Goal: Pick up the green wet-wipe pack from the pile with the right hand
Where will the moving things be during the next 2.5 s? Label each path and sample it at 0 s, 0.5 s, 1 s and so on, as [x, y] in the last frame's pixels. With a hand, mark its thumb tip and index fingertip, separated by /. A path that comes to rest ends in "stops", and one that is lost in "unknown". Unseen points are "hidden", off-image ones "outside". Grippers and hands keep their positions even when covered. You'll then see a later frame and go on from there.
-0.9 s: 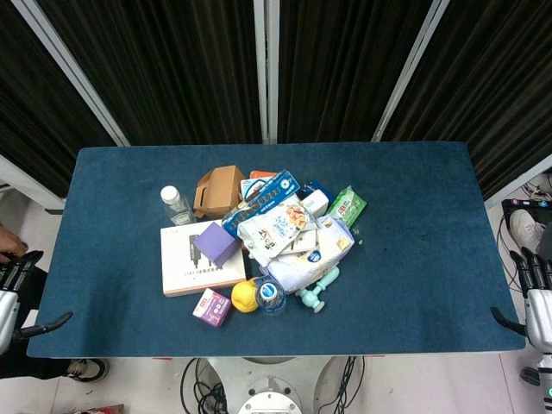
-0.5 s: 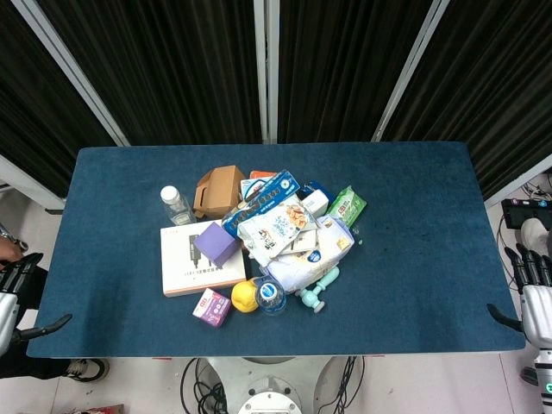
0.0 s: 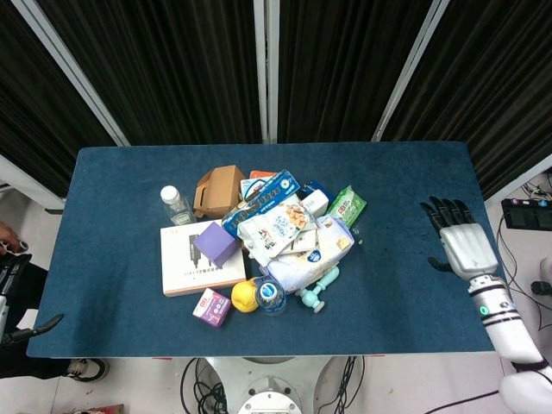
right robot hand: [429, 259]/[421, 204] [372, 235]/[362, 196] [345, 223]/[335, 192] [342, 221]/[332, 195] [347, 220]/[338, 198] [346, 212]/[335, 187]
human hand: [19, 244]/[13, 252] [18, 264]/[17, 276] outside outside outside outside

